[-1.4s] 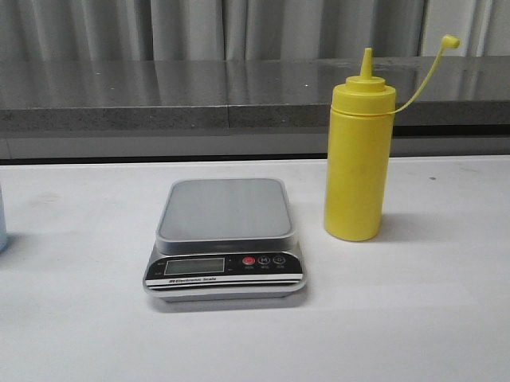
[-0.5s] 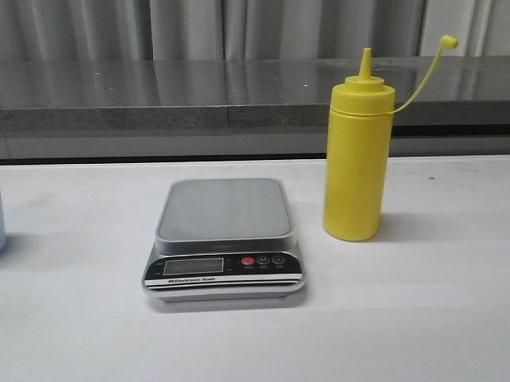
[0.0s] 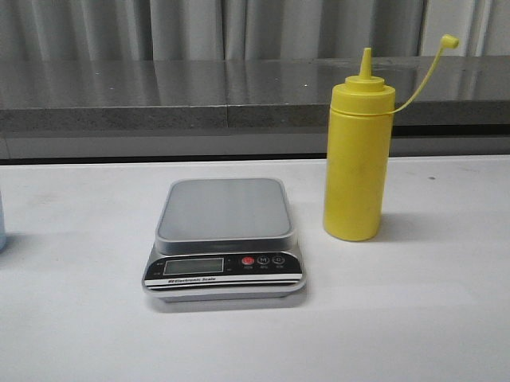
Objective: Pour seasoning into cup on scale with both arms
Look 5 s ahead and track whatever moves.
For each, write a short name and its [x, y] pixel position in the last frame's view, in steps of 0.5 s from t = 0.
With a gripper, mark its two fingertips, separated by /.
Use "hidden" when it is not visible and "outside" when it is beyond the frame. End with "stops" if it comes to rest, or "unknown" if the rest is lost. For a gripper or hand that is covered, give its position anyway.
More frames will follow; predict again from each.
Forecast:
light blue cup: [2, 216] [2, 216] [2, 216] [2, 216] [2, 216] [2, 211] [4, 183] [30, 113] [135, 116] [208, 154] [217, 168]
robot's left gripper: outside outside outside outside outside outside outside outside [80, 94]/[82, 94] [177, 131]/[179, 130] [180, 146]/[181, 146]

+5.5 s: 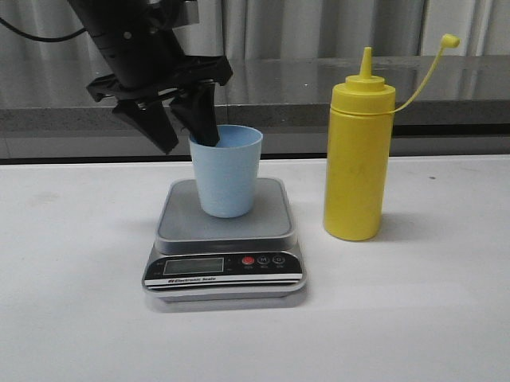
robot's left gripper: [166, 151]/[197, 147] [157, 115]/[195, 109] [32, 10]/[73, 1] outside outside stops
robot's right gripper: outside outside outside outside outside outside outside outside outside outside [479, 132]/outside

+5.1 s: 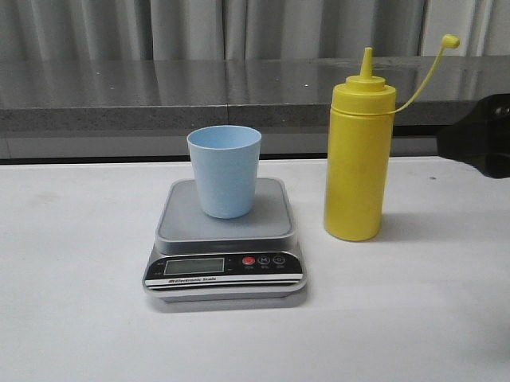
yellow squeeze bottle: [359, 156] [359, 156] [359, 156] [359, 156] [359, 156] [359, 156] [352, 132] [340, 135] [335, 124] [341, 111] [341, 106]
robot's right gripper: [472, 134]/outside [410, 148]/[465, 135] [378, 176]/[428, 162] [353, 170]/[399, 155] [339, 174]/[383, 159] [341, 169]/[377, 156] [338, 139]/[374, 120] [334, 164]/[354, 127] [337, 149]/[341, 104] [350, 133]/[339, 86] [351, 126]/[336, 80]

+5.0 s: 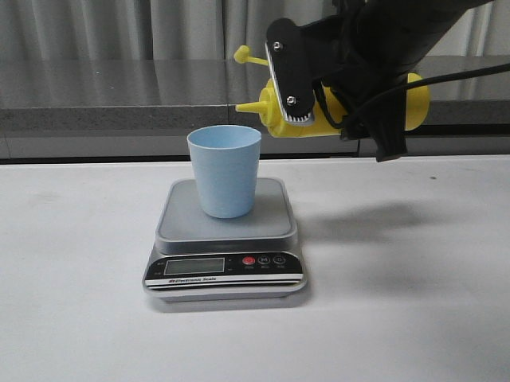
yellow squeeze bottle: [341, 106] [340, 98] [343, 64] [383, 51] [397, 91] [377, 129] [372, 145] [368, 159] stops
robot's right gripper: [351, 126]/[336, 80] [348, 126]/[339, 79] [325, 66]/[349, 27] [367, 54]/[409, 40] [375, 93]/[416, 81] [355, 149]/[393, 138] [349, 172]/[385, 161] [345, 180]/[386, 166] [347, 193]/[390, 178] [387, 186]/[438, 173] [478, 142]/outside

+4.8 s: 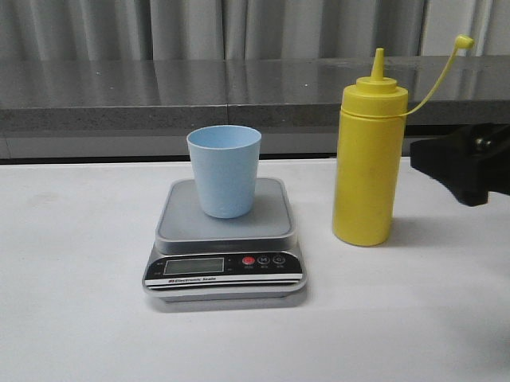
robot's right gripper: [439, 152]/[498, 140] outside outside stops

